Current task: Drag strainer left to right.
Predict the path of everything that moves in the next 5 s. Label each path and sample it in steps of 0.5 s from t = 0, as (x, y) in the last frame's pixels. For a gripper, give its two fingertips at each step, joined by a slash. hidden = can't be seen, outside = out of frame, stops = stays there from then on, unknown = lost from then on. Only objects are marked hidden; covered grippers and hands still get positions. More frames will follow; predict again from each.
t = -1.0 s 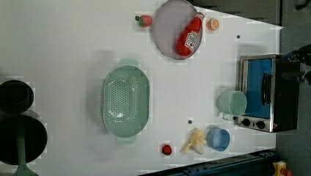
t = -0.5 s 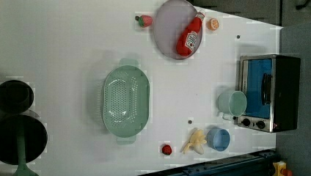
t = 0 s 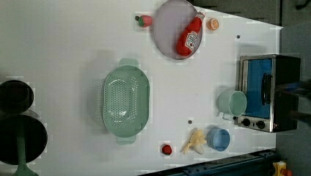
green oval strainer: (126, 101) (126, 101) (126, 101) (126, 101) (130, 103) (137, 101) (147, 97) (167, 95) (181, 93) (195, 91) (205, 92)
black robot gripper: (276, 88)/(289, 115) (217, 86)/(228, 112) (158, 83)/(166, 109) (128, 86)/(134, 110) (129, 91)/(133, 114) (138, 90)/(142, 112) (151, 84)/(154, 106) (171, 84)/(171, 105) (185, 82)/(185, 102) (198, 80)/(198, 100) (208, 80)/(207, 99)

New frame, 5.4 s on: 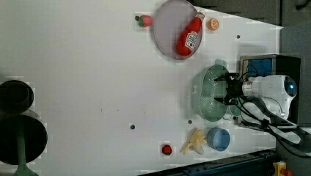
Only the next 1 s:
black robot gripper: (214, 80)/(214, 99) (223, 80)/(230, 99) (272, 69)/(279, 94)

